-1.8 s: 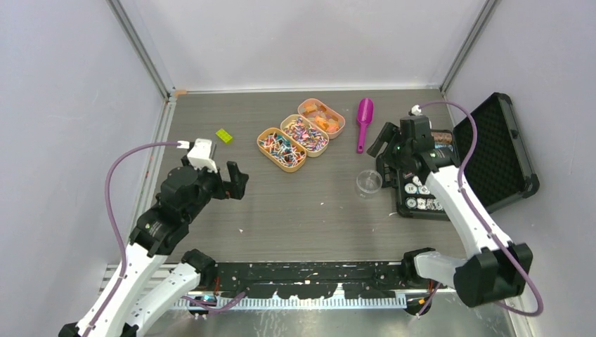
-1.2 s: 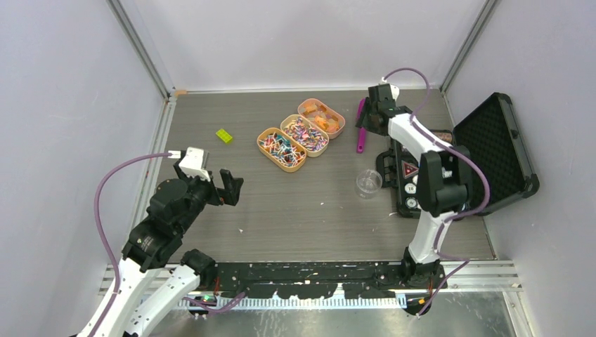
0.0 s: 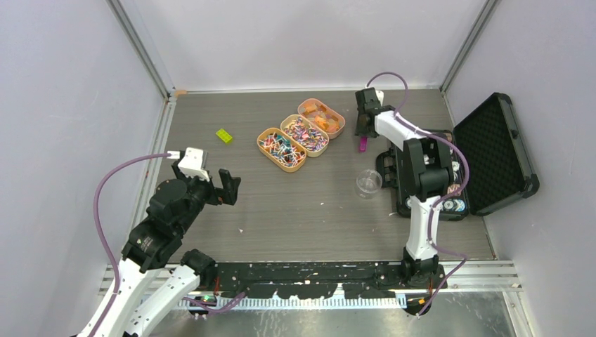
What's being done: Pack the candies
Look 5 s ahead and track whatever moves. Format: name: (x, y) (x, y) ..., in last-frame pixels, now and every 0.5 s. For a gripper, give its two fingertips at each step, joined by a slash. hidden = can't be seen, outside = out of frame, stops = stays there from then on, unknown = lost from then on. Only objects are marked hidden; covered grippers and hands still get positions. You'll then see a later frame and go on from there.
magenta plastic scoop: (364, 121) (388, 135) (390, 158) (386, 173) (375, 181) (357, 185) (335, 181) (314, 173) (306, 177) (297, 179) (291, 171)
clear round jar: (369, 183) (369, 183) (369, 183) (368, 183) (360, 188) (341, 193) (336, 194) stops
robot's left gripper: (210, 171)/(240, 176) (209, 171)/(239, 176) (224, 178)/(251, 179) (255, 193)/(275, 189) (255, 193)/(274, 189) (257, 194)/(276, 190) (254, 162)/(276, 161) (273, 152)/(291, 149) (278, 157)/(288, 155) (278, 166)/(279, 165) (264, 160)/(265, 159)
robot's right gripper: (362, 134)/(368, 135) (389, 143)/(397, 144) (394, 176)/(401, 176) (390, 184)/(398, 184) (380, 192)/(387, 191) (355, 197)/(362, 196) (352, 185)/(360, 183) (318, 187)/(323, 183) (315, 197)/(319, 192) (312, 195)/(315, 189) (308, 174)/(321, 159)

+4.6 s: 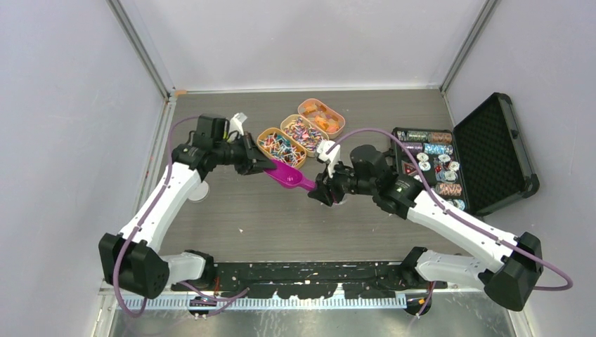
magenta plastic scoop: (294, 179) (290, 168) (288, 161) (289, 160) (304, 136) (325, 137) stops
robot's left gripper: (274, 167)/(275, 166) (264, 157)/(265, 156) (266, 158)/(266, 156) (266, 158)/(267, 155) (254, 151)/(267, 133) (250, 128)/(263, 120) (262, 117)/(270, 111) (272, 120)/(278, 116) (280, 123)/(285, 119) stops
robot's right gripper: (309, 193)/(315, 183) (309, 168)/(321, 155) (307, 164)/(314, 152) (310, 163)/(312, 158) (320, 143)/(325, 138) (326, 136)/(332, 131) stops

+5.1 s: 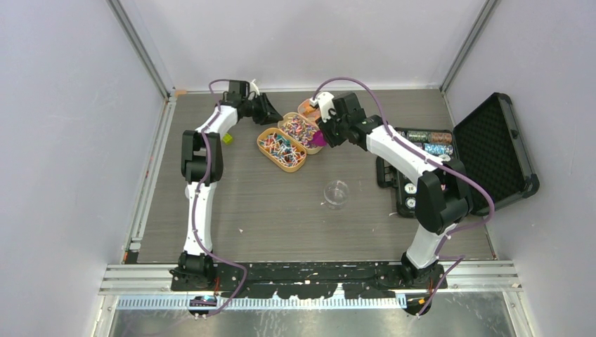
magenta plastic scoop: (325, 138) (323, 140) (321, 142) (322, 142) (322, 141) (322, 141) (323, 141) (324, 141) (326, 141) (327, 136) (331, 124)
robot's left gripper: (281, 120)/(284, 118) (282, 120)/(284, 118) (284, 121)/(286, 120) (284, 121)/(286, 120) (283, 121)/(285, 120) (283, 122)/(285, 120) (283, 122)/(285, 121) (283, 124)/(286, 121) (284, 123)/(291, 118) (280, 125)/(288, 119) (265, 118)/(282, 108)
robot's right gripper: (326, 140)/(331, 135) (325, 142)/(330, 137) (328, 150)/(333, 145) (328, 149)/(333, 145) (328, 149)/(333, 145) (329, 148)/(334, 144) (331, 149)/(336, 145) (332, 150)/(337, 146) (335, 150)/(340, 146) (336, 147)/(341, 143) (343, 135)/(348, 131)

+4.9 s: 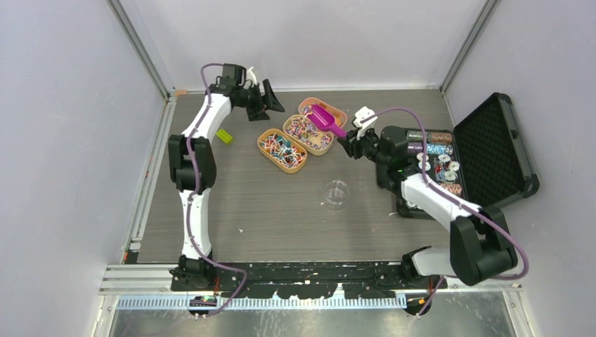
magenta plastic scoop: (328, 123) (338, 127) (351, 148) (360, 176) (364, 189) (365, 193) (363, 193) (353, 193) (338, 190) (327, 189) (326, 179)
clear round jar: (336, 194) (336, 194) (336, 194) (336, 194) (336, 194) (336, 194) (336, 194) (336, 194) (329, 194) (318, 194) (312, 195)
robot's left gripper: (270, 117)/(283, 110) (256, 145)/(277, 136) (246, 178)/(269, 171) (243, 178)/(265, 173) (240, 181)/(264, 176) (239, 184)/(263, 180) (239, 184)/(263, 180) (239, 184)/(263, 180) (239, 184)/(262, 180) (236, 184)/(260, 180) (232, 173)/(256, 169)
robot's right gripper: (340, 138)/(346, 133) (351, 142)/(357, 137) (368, 164)/(374, 157) (379, 192)/(384, 186) (383, 204)/(387, 197) (382, 205)/(386, 197) (380, 201)/(384, 193) (369, 200)/(371, 192) (356, 194)/(358, 186) (339, 196)/(341, 189) (341, 181)/(344, 173)

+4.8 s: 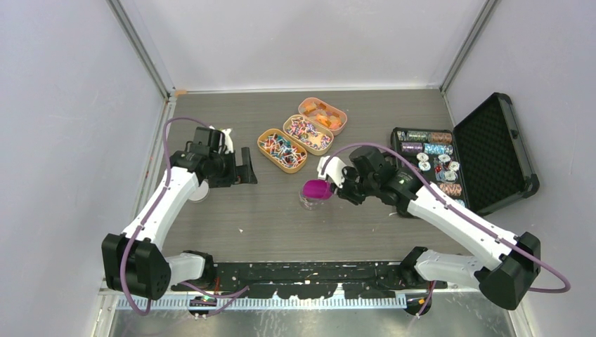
magenta plastic scoop: (323, 189) (332, 160) (338, 134) (331, 135) (326, 137) stops
robot's left gripper: (230, 184)/(256, 180) (234, 141)/(248, 136) (244, 134)/(252, 131) (254, 145)/(260, 142) (260, 151)/(265, 147) (260, 130)/(267, 123) (275, 124)/(278, 120) (283, 124)/(286, 121) stops
robot's right gripper: (340, 195)/(343, 187) (345, 157)/(350, 151) (345, 141)/(351, 136) (337, 142)/(342, 137) (333, 143)/(338, 138) stops

